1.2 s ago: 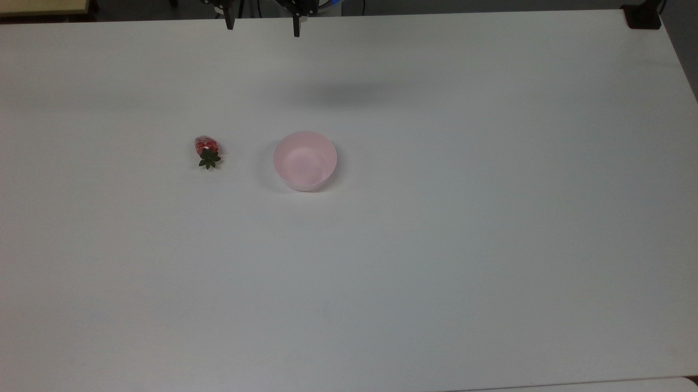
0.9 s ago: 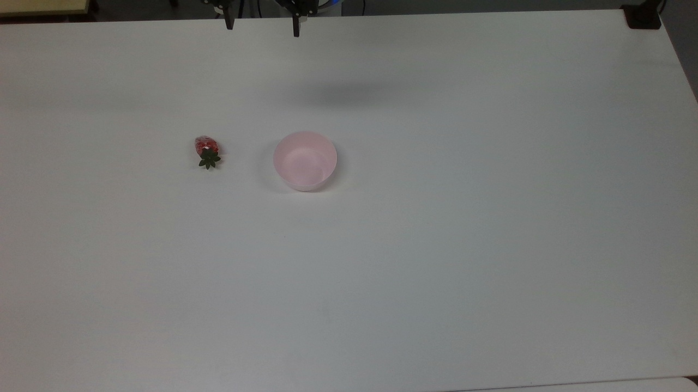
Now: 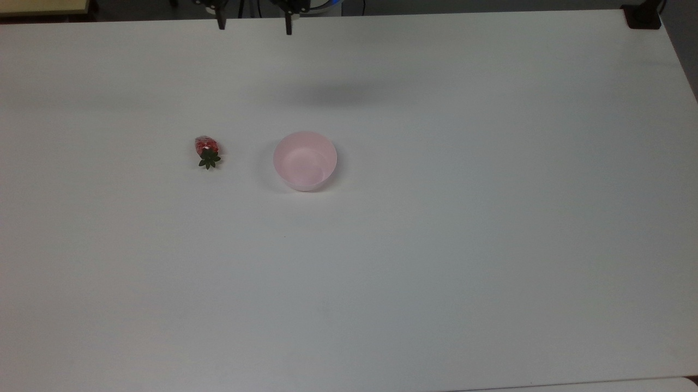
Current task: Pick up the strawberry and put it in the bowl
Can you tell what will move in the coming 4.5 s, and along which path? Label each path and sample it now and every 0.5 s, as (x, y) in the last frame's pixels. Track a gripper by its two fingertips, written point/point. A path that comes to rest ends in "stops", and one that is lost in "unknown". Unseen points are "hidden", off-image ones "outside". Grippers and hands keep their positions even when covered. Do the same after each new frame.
red strawberry: (207, 151) (207, 151) (207, 151) (207, 151) (206, 151) (246, 142) (285, 148) (303, 162) stops
black robot gripper: (222, 28)/(289, 34) (160, 35)/(226, 26) (161, 102)/(220, 92) (175, 144)/(225, 135) (190, 156)/(221, 151) (235, 148)/(260, 145) (274, 153)/(299, 151) (278, 156)/(325, 156) (250, 74)/(311, 85) outside

